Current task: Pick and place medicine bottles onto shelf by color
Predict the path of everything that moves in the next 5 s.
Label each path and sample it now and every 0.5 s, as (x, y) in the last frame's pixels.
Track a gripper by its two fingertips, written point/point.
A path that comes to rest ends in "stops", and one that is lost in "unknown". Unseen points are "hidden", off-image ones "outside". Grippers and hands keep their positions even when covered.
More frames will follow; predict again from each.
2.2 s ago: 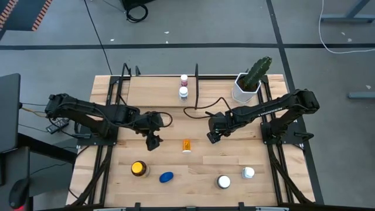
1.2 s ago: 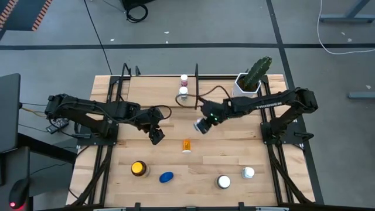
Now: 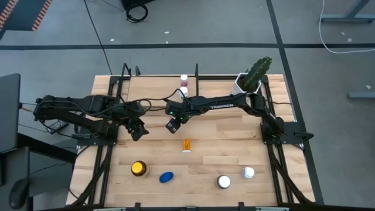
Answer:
robot's left gripper: (145, 124)/(149, 133) (145, 122)/(148, 132) (157, 113)/(160, 124) (169, 113)/(173, 126) (171, 113)/(174, 126) (171, 114)/(174, 126) stops
robot's right gripper: (173, 124)/(178, 120) (171, 119)/(178, 113) (185, 112)/(192, 105) (202, 97)/(210, 89) (207, 99)/(215, 90) stops

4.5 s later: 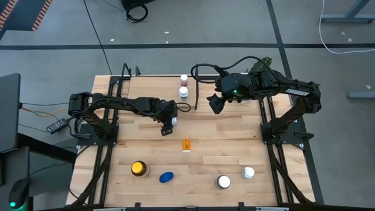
white medicine bottle: (172, 120) (172, 120) (172, 120) (172, 120) (173, 121) (174, 119) (175, 116) (176, 113) (169, 95) (167, 76) (168, 80)
robot's left gripper: (170, 116)/(172, 126) (170, 116)/(172, 126) (169, 116)/(172, 126) (169, 116)/(172, 126) (171, 116)/(174, 126) (171, 116)/(175, 124) (172, 117)/(174, 123) (175, 110)/(177, 116) (166, 92)/(169, 98) (164, 73)/(168, 78) (166, 77)/(169, 82)

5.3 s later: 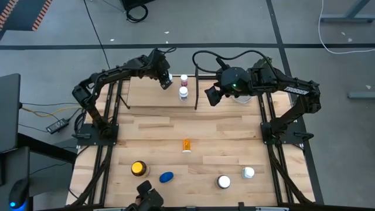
robot's left gripper: (165, 74)/(168, 79) (166, 75)/(169, 80) (166, 74)/(170, 81) (166, 74)/(170, 81) (163, 78)/(168, 85) (152, 115)/(156, 122) (141, 142)/(145, 149) (128, 153)/(129, 163) (136, 159)/(135, 172) (130, 156)/(138, 170) (131, 161)/(142, 172)
robot's right gripper: (205, 91)/(214, 85) (205, 91)/(214, 85) (205, 91)/(214, 85) (204, 92)/(213, 86) (206, 92)/(215, 85) (212, 100)/(221, 92) (212, 111)/(220, 102) (205, 133)/(211, 123) (203, 154)/(209, 144) stops

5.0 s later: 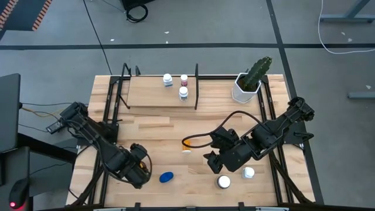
brown bottle with yellow cap: (139, 169) hidden hidden (151, 154) (154, 127) (157, 105) (161, 95) stops
robot's left gripper: (131, 161)/(142, 172) (133, 166)/(144, 176) (136, 164)/(144, 173) (142, 151)/(148, 158) (153, 121)/(155, 129) (152, 97)/(155, 105) (158, 86)/(160, 94) (161, 86)/(163, 94) (163, 86)/(165, 94) (163, 85)/(166, 94) (162, 76)/(167, 87)
robot's right gripper: (204, 156)/(211, 146) (204, 156)/(211, 147) (204, 154)/(211, 146) (204, 152)/(211, 143) (202, 143)/(209, 134) (222, 106)/(230, 100) (224, 91)/(234, 87) (225, 93)/(234, 88) stops

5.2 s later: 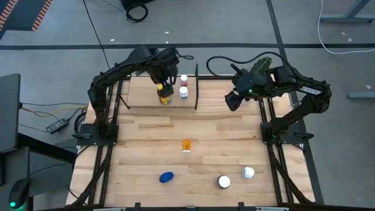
robot's left gripper: (165, 82)/(169, 93) (170, 116)/(175, 127) (162, 141)/(170, 153) (162, 162)/(169, 174) (164, 170)/(170, 182) (165, 171)/(170, 183) (161, 170)/(167, 182) (162, 171)/(167, 182) (164, 171)/(167, 178) (157, 145)/(160, 153) (148, 107)/(151, 114)
robot's right gripper: (225, 97)/(233, 90) (229, 106)/(235, 97) (229, 112)/(235, 103) (231, 119)/(236, 110) (232, 125)/(238, 115) (231, 124)/(238, 115) (231, 126)/(238, 117) (231, 127)/(238, 118) (232, 127)/(238, 118) (232, 127)/(238, 118) (231, 122)/(237, 112)

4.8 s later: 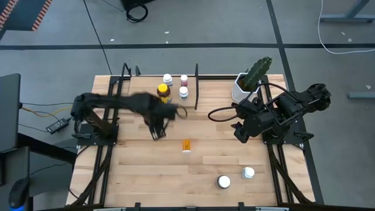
bottle with blue cap: hidden hidden (145, 82) (148, 80) (150, 80) stops
robot's left gripper: (153, 121)/(156, 128) (141, 89)/(144, 95) (143, 78)/(147, 83) (147, 74)/(151, 79) (148, 77)/(152, 82) (149, 77)/(154, 82) (147, 78)/(153, 83) (144, 76)/(150, 82) (157, 86)/(163, 92) (189, 112)/(193, 120) (187, 131)/(187, 142)
robot's right gripper: (232, 126)/(238, 116) (228, 111)/(235, 102) (220, 90)/(229, 85) (222, 83)/(232, 79) (223, 82)/(232, 78) (222, 83)/(232, 79) (222, 84)/(231, 80) (222, 85)/(231, 81) (220, 93)/(228, 87) (223, 115)/(226, 106) (222, 123)/(229, 115)

